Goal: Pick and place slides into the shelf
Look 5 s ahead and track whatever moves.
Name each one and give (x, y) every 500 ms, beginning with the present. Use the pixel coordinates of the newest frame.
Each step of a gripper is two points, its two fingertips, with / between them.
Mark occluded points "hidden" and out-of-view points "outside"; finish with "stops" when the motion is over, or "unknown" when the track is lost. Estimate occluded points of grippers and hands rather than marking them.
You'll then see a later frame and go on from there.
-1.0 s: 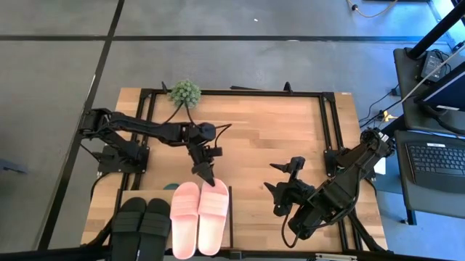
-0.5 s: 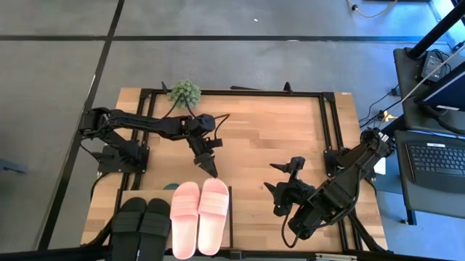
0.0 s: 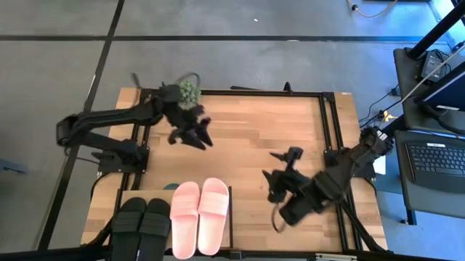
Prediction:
robot's left gripper: (213, 148)/(207, 151) (192, 118)/(186, 125) (189, 115)/(185, 123) (184, 115)/(182, 122) (176, 122)/(174, 129) (176, 122)/(175, 129) (173, 108)/(176, 113) (175, 112)/(178, 116) stops
robot's right gripper: (263, 172)/(270, 155) (252, 143)/(260, 127) (260, 127)/(266, 111) (285, 125)/(291, 111) (296, 125)/(302, 112) (297, 126)/(303, 113) (296, 128)/(302, 115) (293, 127)/(300, 115) (299, 122)/(308, 110) (294, 129)/(302, 117) (294, 129)/(302, 118)

